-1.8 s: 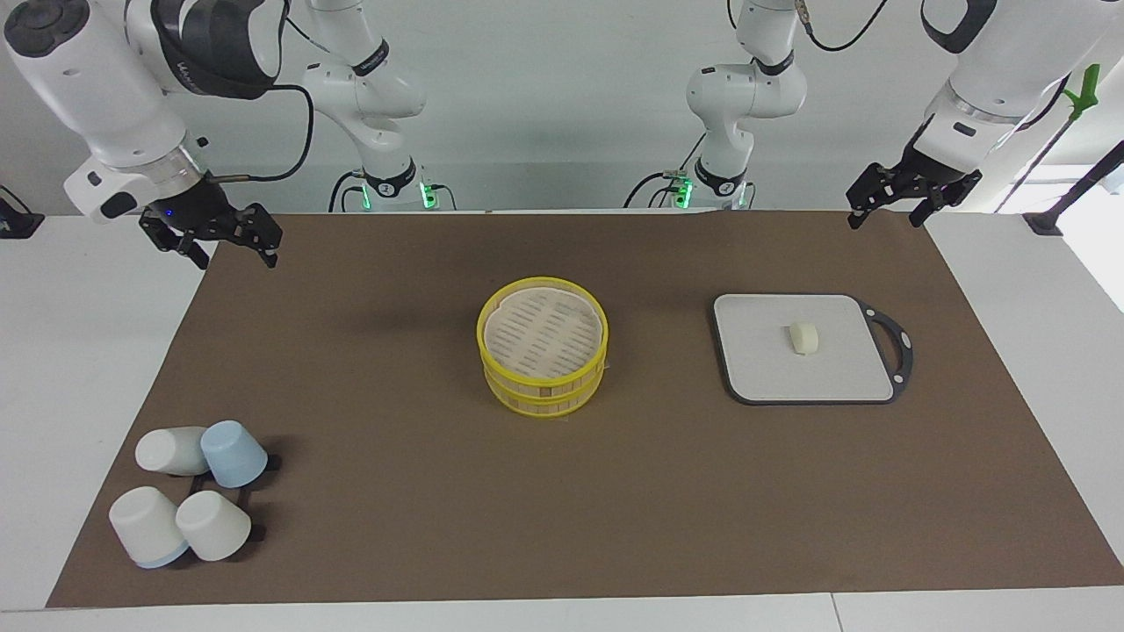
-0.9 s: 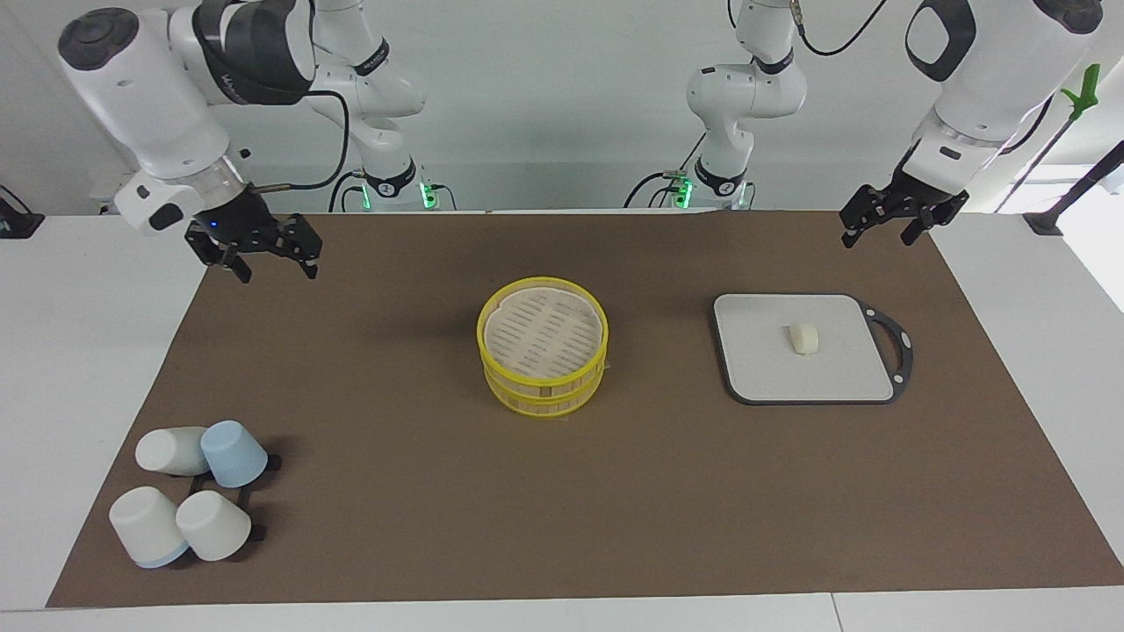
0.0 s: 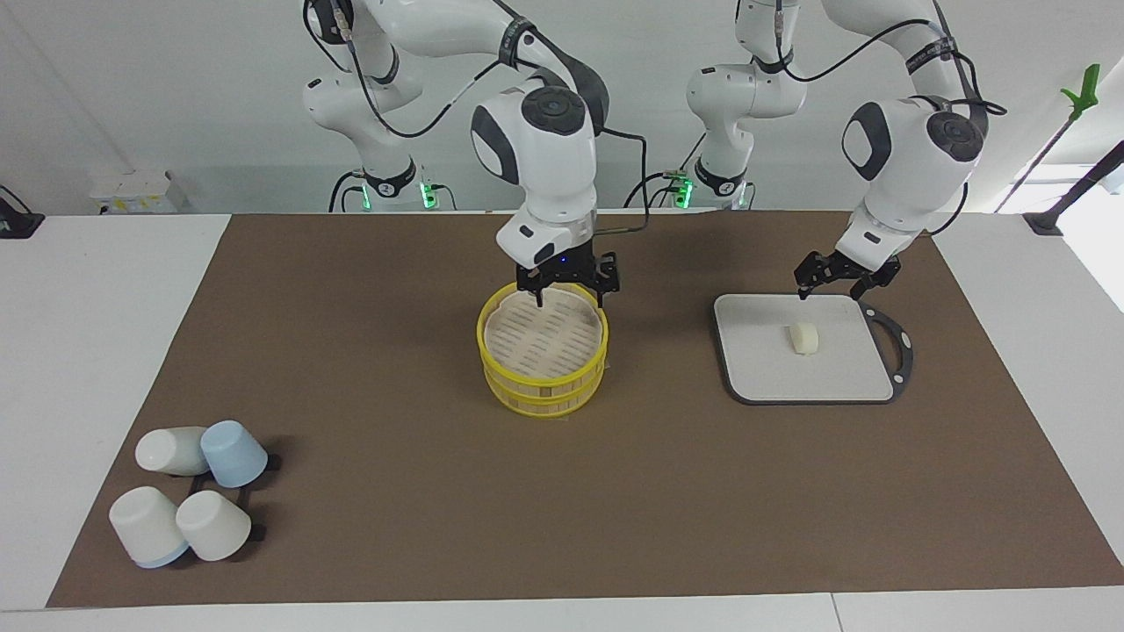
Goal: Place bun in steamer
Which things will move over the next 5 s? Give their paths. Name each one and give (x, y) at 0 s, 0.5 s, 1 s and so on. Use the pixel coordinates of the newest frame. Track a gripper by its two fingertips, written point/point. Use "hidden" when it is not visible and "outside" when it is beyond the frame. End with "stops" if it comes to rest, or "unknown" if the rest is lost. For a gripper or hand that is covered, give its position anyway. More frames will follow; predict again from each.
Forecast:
white bun: (803, 337) (803, 337) (803, 337) (803, 337) (803, 338) (806, 339) (811, 340) (783, 337) (680, 334) (593, 336) (551, 344)
yellow-rimmed steamer lid: (543, 335) (543, 335) (543, 335) (543, 335) (543, 333) (515, 336) (426, 349) (352, 348) (342, 350) (334, 353) (326, 356)
robot's left gripper: (805, 297)/(853, 297) (789, 317)/(835, 319) (788, 329)/(833, 330) (789, 333)/(833, 334) (788, 339)/(832, 340) (791, 345)/(820, 345) (798, 342)/(815, 343) (789, 338)/(806, 336) (661, 342)/(679, 339) (571, 340)/(589, 339) (538, 349)/(556, 350)
robot's right gripper: (543, 305)/(597, 306) (579, 314)/(631, 314) (586, 317)/(635, 317) (581, 320)/(630, 321) (594, 324)/(615, 325) (600, 327)/(605, 327) (488, 335)/(494, 335) (421, 326)/(427, 325) (420, 327)/(426, 326) (416, 328)/(422, 327) (403, 331)/(409, 330)

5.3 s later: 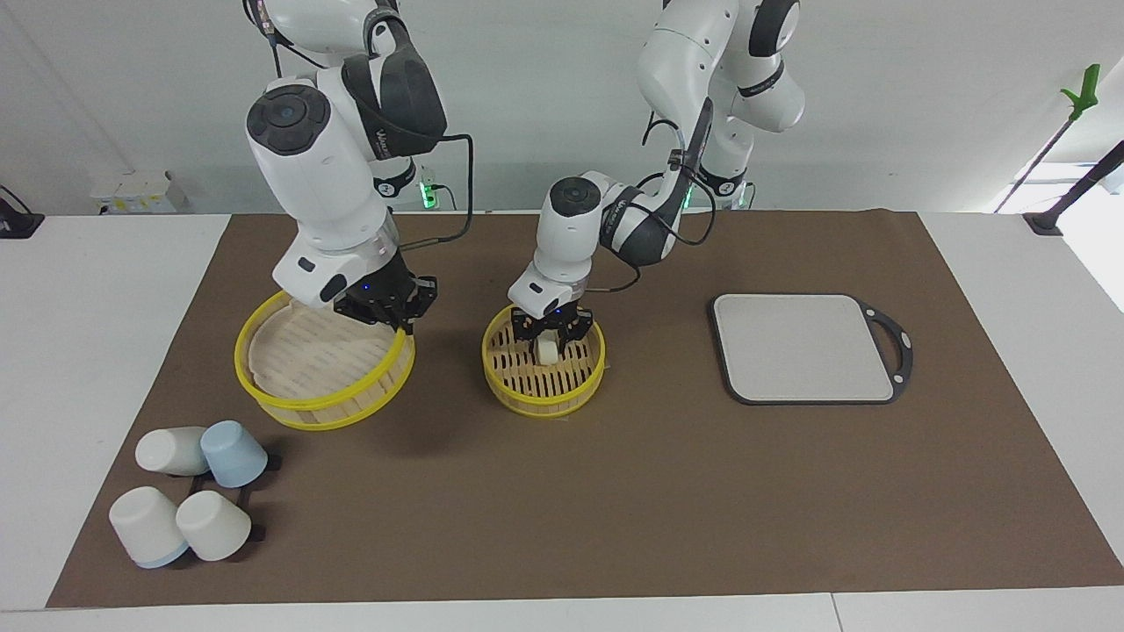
yellow-rimmed steamer lid: (325, 356) (324, 356) (346, 351) (452, 320) (511, 318) (523, 331) (534, 335) stops
robot's left gripper: (530, 351)/(559, 351) (529, 334)/(577, 333) (645, 290)/(696, 284) (798, 276)/(846, 268) (848, 269)/(899, 262) (848, 249)/(902, 243) (847, 235)/(904, 231) stops
robot's right gripper: (402, 331)/(408, 330) (401, 332)/(407, 331) (413, 330)/(419, 329) (541, 304)/(546, 303) (575, 321)/(580, 322) (589, 327)/(594, 327) (597, 336)/(602, 336) stops

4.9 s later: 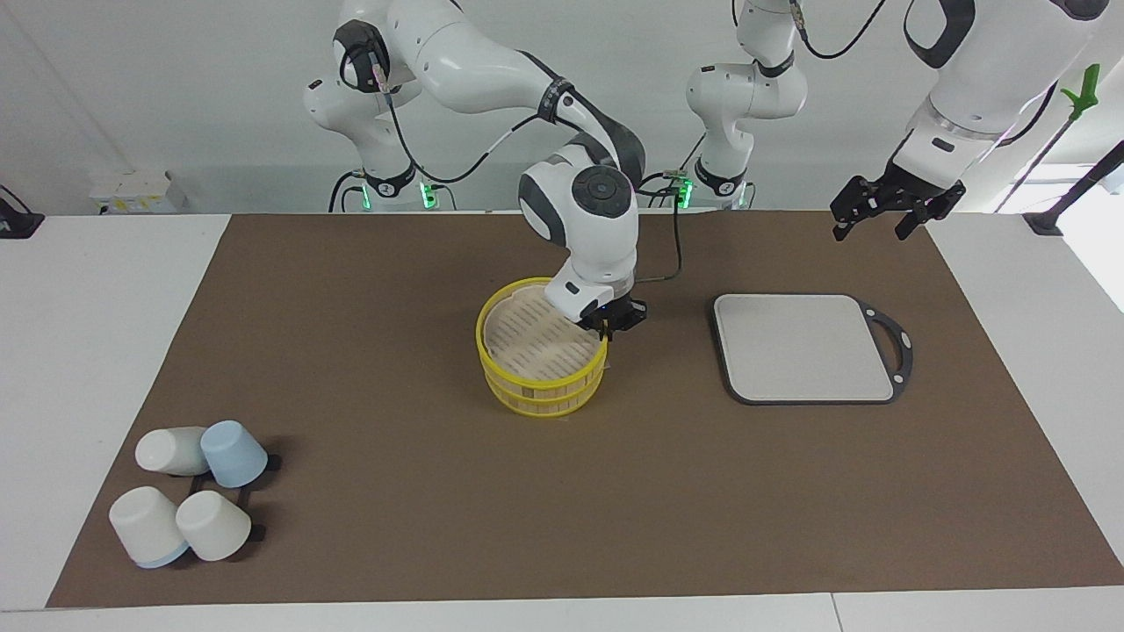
robot's right gripper: (603, 338)/(608, 338) (605, 333)/(610, 334) (602, 336)/(607, 336) (601, 337)/(611, 338) (548, 325)/(598, 325) (354, 287)/(417, 284) (292, 272)/(351, 269) (258, 268)/(318, 266) (250, 268)/(311, 267) (248, 267)/(309, 263) (238, 267)/(301, 263)

